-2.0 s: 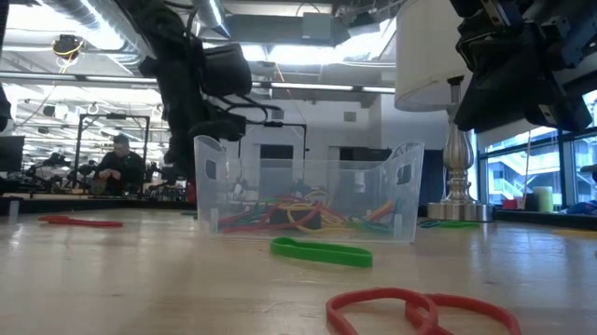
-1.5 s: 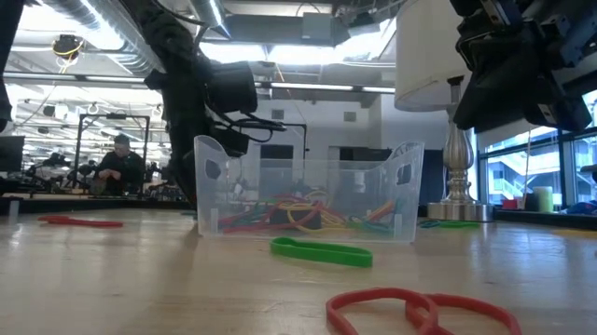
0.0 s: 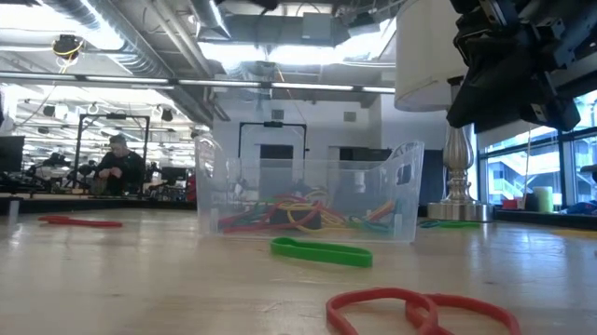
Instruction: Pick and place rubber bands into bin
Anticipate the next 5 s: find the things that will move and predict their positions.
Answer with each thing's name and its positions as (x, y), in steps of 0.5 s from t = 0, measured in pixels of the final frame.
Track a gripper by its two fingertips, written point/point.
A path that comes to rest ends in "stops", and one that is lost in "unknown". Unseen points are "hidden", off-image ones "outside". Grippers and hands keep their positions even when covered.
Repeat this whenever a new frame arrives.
teal rubber band: (256, 76) (311, 121) (336, 167) (348, 205) (353, 221) stops
robot's left gripper: (275, 10)/(275, 10) (329, 69)/(329, 69) (340, 133)/(340, 133) (327, 178)/(329, 177) (286, 134)/(287, 129) (239, 83)/(239, 83) (174, 77)/(174, 77) (156, 65)/(155, 65) (153, 66)/(153, 66) (139, 57)/(139, 56) (138, 56)/(138, 56)
robot's right gripper: (449, 123)/(452, 127) (453, 120)/(456, 124) (456, 118)/(459, 122) (456, 118)/(458, 122) (478, 109)/(479, 111) (480, 17)/(480, 18) outside outside outside outside outside

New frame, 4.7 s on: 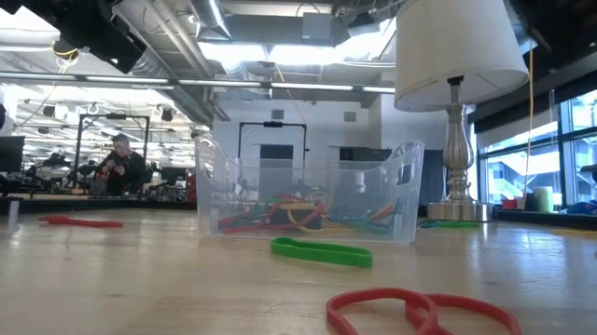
black rounded block: hidden hidden (478, 78) (377, 90) (324, 150) (335, 192) (338, 205) stops
green rubber band: (321, 252) (321, 252) (321, 252) (321, 252) (321, 252) (321, 252) (321, 252) (321, 252) (321, 252) (302, 242) (270, 226)
robot's right gripper: outside outside outside (341, 64)/(341, 65) (316, 172)/(316, 172) (324, 180)/(337, 182) (321, 125)/(338, 132) (373, 45)/(387, 55) (369, 211)/(402, 227) (326, 271)/(363, 266) (289, 300)/(300, 297)

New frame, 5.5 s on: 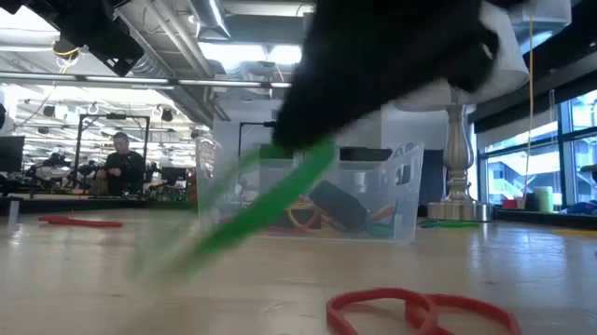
green rubber band: (238, 209) (265, 46) (256, 152) (256, 179) (256, 206) (257, 211) stops
red rubber band: (79, 221) (79, 221) (79, 221) (79, 221) (79, 221) (79, 221) (79, 221) (83, 214) (88, 205) (155, 159) (300, 92)
robot's left gripper: (140, 55)/(140, 55) (140, 55)/(140, 55) (140, 55)/(140, 55) (140, 55)/(140, 55) (142, 55)/(141, 54) (166, 67)/(163, 64) (168, 149)/(162, 143) (83, 217)/(66, 216) (70, 232)/(67, 232) (174, 142)/(174, 142) (316, 72)/(316, 72)
robot's right gripper: (293, 155)/(293, 155) (288, 28)/(289, 28) (274, 135)/(274, 135) (243, 155)/(256, 157) (264, 108)/(277, 112) (362, 100)/(362, 100) (471, 114)/(471, 115) (490, 115)/(490, 116) stops

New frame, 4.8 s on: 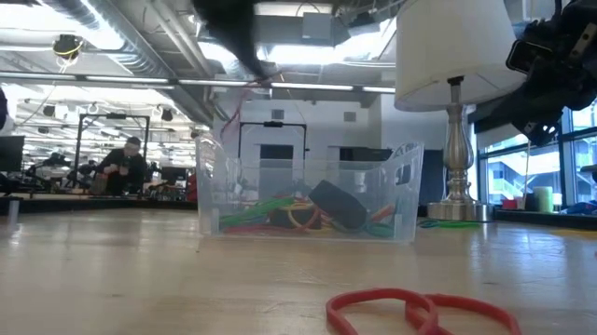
red rubber band: (250, 97) (349, 96) (346, 134) (352, 157) (326, 193) (323, 212) stops
robot's left gripper: (263, 82)/(263, 82) (343, 86)/(343, 86) (343, 131)/(343, 131) (346, 159)/(346, 159) (321, 175)/(321, 170) (330, 151)/(333, 140) (325, 99)/(325, 99) (266, 111)/(266, 111) (225, 92)/(225, 92) (217, 86)/(217, 86) (211, 92)/(211, 92)
robot's right gripper: (491, 118)/(491, 119) (491, 117)/(491, 119) (491, 117)/(490, 118) (491, 116)/(490, 117) (491, 116)/(490, 118) (492, 118)/(491, 120) (486, 119)/(486, 120) (464, 144)/(464, 145) (445, 174)/(446, 174) (433, 210)/(439, 210) (431, 230)/(443, 227)

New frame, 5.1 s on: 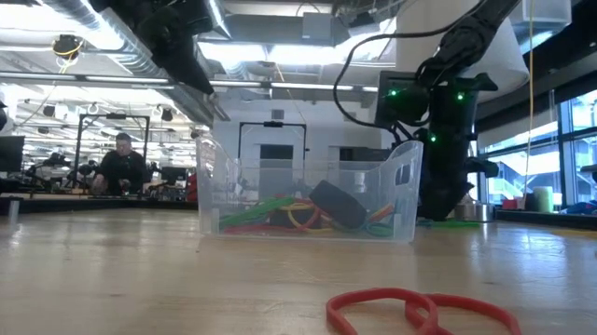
teal rubber band: (427, 223) (425, 224) (425, 224) (425, 224) (423, 211) (411, 142) (332, 87) (315, 118) (318, 168) (319, 198) (319, 198)
robot's left gripper: (211, 92)/(211, 92) (192, 113)/(192, 113) (190, 99)/(190, 98) (193, 94)/(193, 94) (192, 92)/(192, 92) (191, 91)/(191, 91) (191, 91)/(191, 91) (191, 89)/(191, 89) (188, 84)/(188, 84) (189, 84)/(189, 84) (211, 84)/(210, 83)
robot's right gripper: (433, 231)/(439, 229) (432, 185)/(432, 185) (441, 181)/(446, 181) (426, 213)/(440, 212) (445, 229)/(446, 229) (417, 143)/(417, 143) (328, 64)/(328, 64) (329, 129)/(329, 129) (333, 142)/(345, 143) (342, 131)/(362, 133) (428, 105)/(432, 105)

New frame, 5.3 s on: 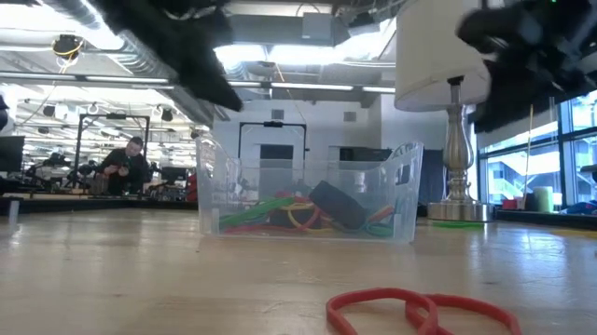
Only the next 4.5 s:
yellow rubber band: hidden hidden hidden hidden hidden hidden hidden hidden (314, 110) (306, 174)
robot's left gripper: (241, 109)/(241, 106) (292, 152)/(300, 151) (283, 205)/(296, 204) (275, 219)/(288, 219) (285, 220)/(298, 219) (287, 219)/(287, 219) (298, 160)/(298, 160) (319, 99)/(319, 99) (324, 59)/(324, 59) (301, 156)/(301, 155)
robot's right gripper: (482, 132)/(484, 133) (499, 171)/(499, 172) (494, 165)/(494, 165) stops

